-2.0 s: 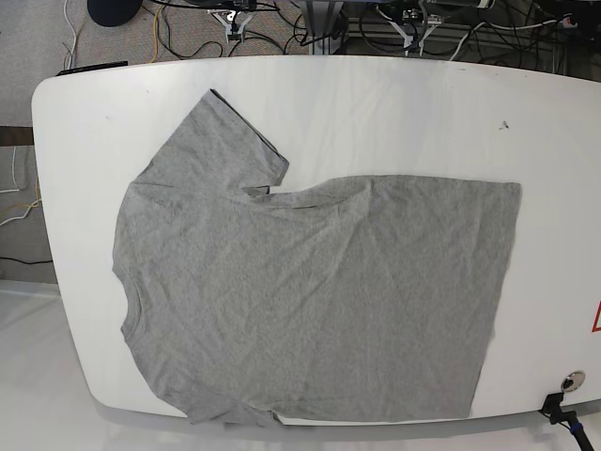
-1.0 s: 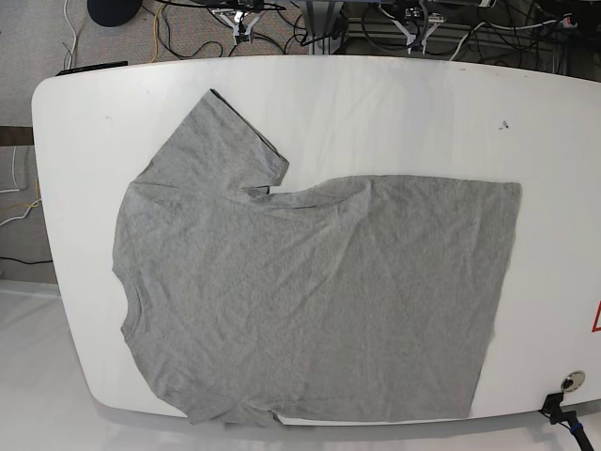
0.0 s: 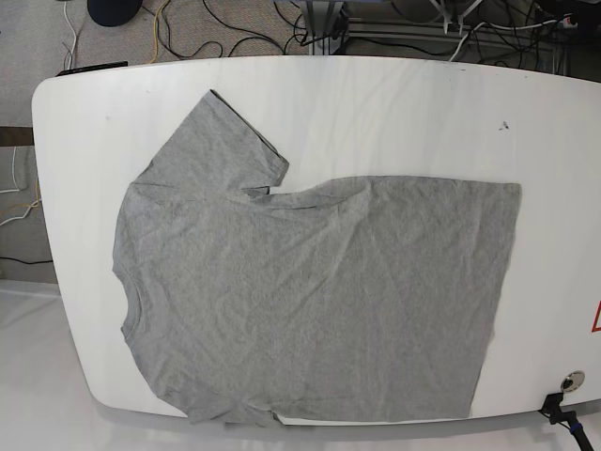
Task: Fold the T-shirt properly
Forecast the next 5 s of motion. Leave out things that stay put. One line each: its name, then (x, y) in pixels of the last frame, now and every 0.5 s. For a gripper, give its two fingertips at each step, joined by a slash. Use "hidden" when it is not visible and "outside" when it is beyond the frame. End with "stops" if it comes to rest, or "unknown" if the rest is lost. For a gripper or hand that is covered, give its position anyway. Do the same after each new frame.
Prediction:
robot's left gripper: (441, 3)/(441, 3) outside (464, 22)/(463, 22) (509, 107)/(509, 107) (512, 154)/(504, 154) (493, 168)/(480, 167) (479, 175)/(456, 176) (471, 176)/(446, 178) (493, 182)/(469, 187) (489, 199)/(468, 208) (490, 196)/(469, 203)
robot's right gripper: outside outside outside (178, 40)/(177, 40) (158, 88)/(158, 88) (142, 103)/(141, 103) (140, 115)/(140, 115) (143, 116)/(141, 116) (147, 115)/(141, 115) (146, 116)/(144, 116) (145, 120)/(144, 120)

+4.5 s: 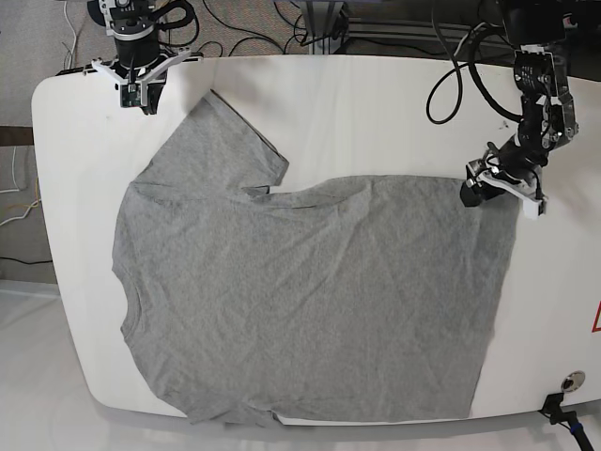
robot's left gripper: (489, 199)/(468, 208) (490, 196)/(469, 203) (476, 197)/(468, 200) (469, 181)/(463, 183) (482, 188)/(467, 191) (526, 194)/(501, 202) (532, 188)/(508, 198) (511, 199)/(487, 208) (499, 210)/(475, 220) (479, 215)/(479, 215) (480, 214)/(479, 214)
robot's right gripper: (146, 116)/(144, 116) (145, 120)/(144, 120) (147, 121)/(146, 121) (160, 117)/(159, 117) (162, 119)/(161, 119) (176, 119)/(154, 117) (175, 123)/(155, 120) (175, 122)/(155, 119) (175, 120)/(155, 117) (176, 122)/(156, 119) (177, 127)/(158, 115)

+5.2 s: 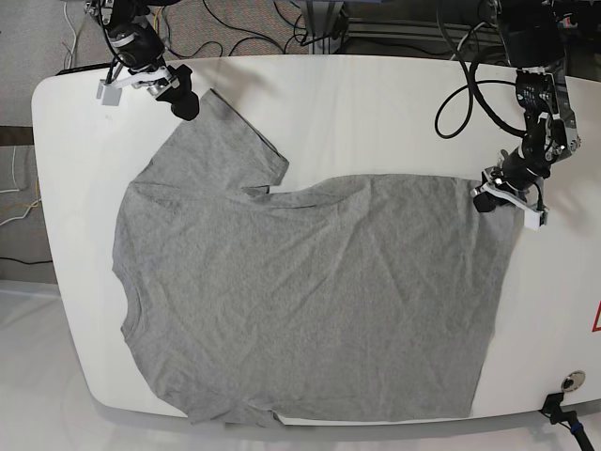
grey T-shirt: (304, 284) (305, 283) (305, 283) (306, 282) (309, 274) (306, 244) (299, 223) (301, 234) (304, 255) (305, 265) (304, 272)
robot's left gripper: (479, 213)/(479, 213) (480, 210)/(479, 210) (484, 209)/(484, 209) (484, 209)/(484, 209) (490, 189)/(490, 189) (483, 139)/(482, 139) (474, 109)/(474, 109) (473, 170)/(473, 170) (482, 202)/(482, 202) (488, 245)/(488, 245) (506, 257)/(506, 257)
robot's right gripper: (186, 123)/(171, 108) (206, 118)/(193, 101) (210, 138)/(199, 122) (212, 137)/(212, 137) (190, 141)/(189, 141) (172, 86)/(172, 86) (154, 66)/(153, 66) (155, 134)/(155, 134) (165, 188)/(164, 188) (166, 217)/(165, 217) (167, 246)/(166, 246)

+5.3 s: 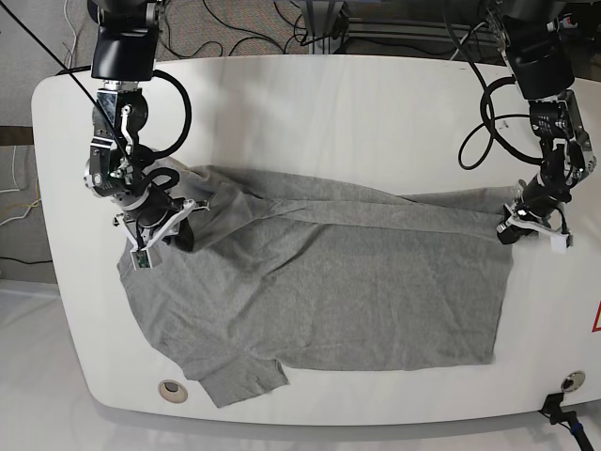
grey T-shirt: (304, 272) (304, 274) (304, 275) (304, 276) (304, 276) (304, 276) (304, 276) (304, 275) (304, 275) (305, 271) (313, 242)
robot's left gripper: (506, 245)/(506, 245) (500, 264)/(496, 266) (508, 258)/(495, 263) (543, 240)/(513, 240) (531, 215)/(501, 209) (542, 217)/(512, 213) (547, 217)/(517, 213) (536, 205)/(508, 204) (516, 204)/(491, 206) (504, 203)/(503, 203) (520, 167)/(519, 167)
robot's right gripper: (179, 250)/(178, 250) (174, 256)/(173, 256) (167, 266)/(166, 266) (165, 254)/(130, 260) (144, 193)/(110, 198) (145, 179)/(114, 180) (136, 180)/(133, 180) (135, 179)/(133, 180) (135, 179)/(133, 179) (135, 180)/(133, 180) (140, 149)/(138, 149)

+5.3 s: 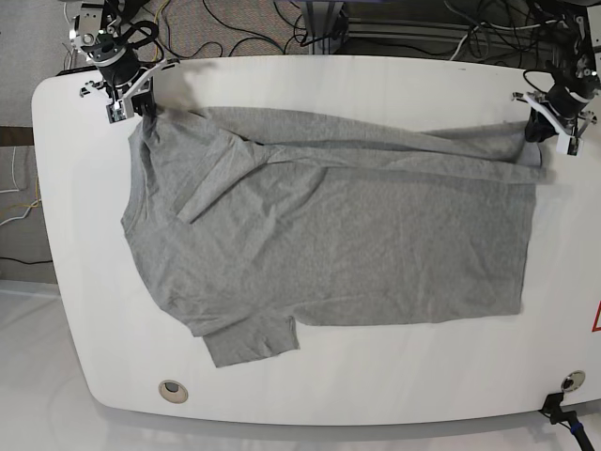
grey T-shirt: (318, 223) (327, 207) (335, 192) (340, 182) stops
robot's left gripper: (533, 136)/(532, 135) (546, 108)/(545, 107) (547, 109)/(543, 107) (579, 130)/(558, 121) (587, 167)/(563, 162) (583, 233)/(560, 232) (583, 253)/(562, 255) (575, 259)/(553, 264) stops
robot's right gripper: (145, 119)/(142, 119) (140, 92)/(138, 93) (141, 93)/(138, 93) (139, 109)/(115, 114) (142, 139)/(117, 143) (165, 222)/(141, 226) (160, 259)/(138, 260) (164, 281)/(142, 280) (175, 288)/(149, 286) (192, 276)/(168, 275) (195, 271)/(178, 271)

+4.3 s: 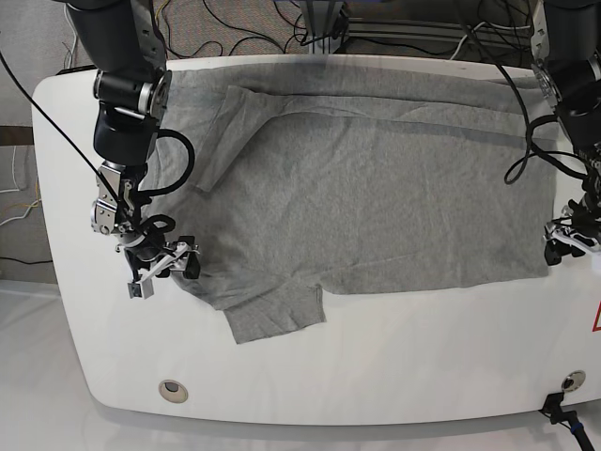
grey T-shirt: (340, 182) (340, 182) (340, 182) (340, 182) (340, 182) (338, 184) (336, 185) (330, 185) (323, 171) (320, 153) (314, 138)
robot's left gripper: (573, 261)/(552, 268) (573, 260)/(551, 267) (573, 259)/(551, 266) (560, 249)/(540, 258) (540, 257)/(520, 265) (531, 258)/(525, 260) (527, 257)/(526, 258) (538, 266)/(537, 266) (538, 236)/(537, 236) (552, 201)/(552, 201) (565, 171)/(564, 171)
robot's right gripper: (189, 280)/(164, 277) (198, 272)/(174, 272) (187, 269)/(186, 269) (187, 268)/(186, 268) (187, 268)/(185, 268) (187, 268)/(185, 268) (178, 270)/(177, 270) (155, 282)/(153, 283) (149, 257)/(147, 257) (128, 226)/(126, 226) (142, 163)/(140, 164)

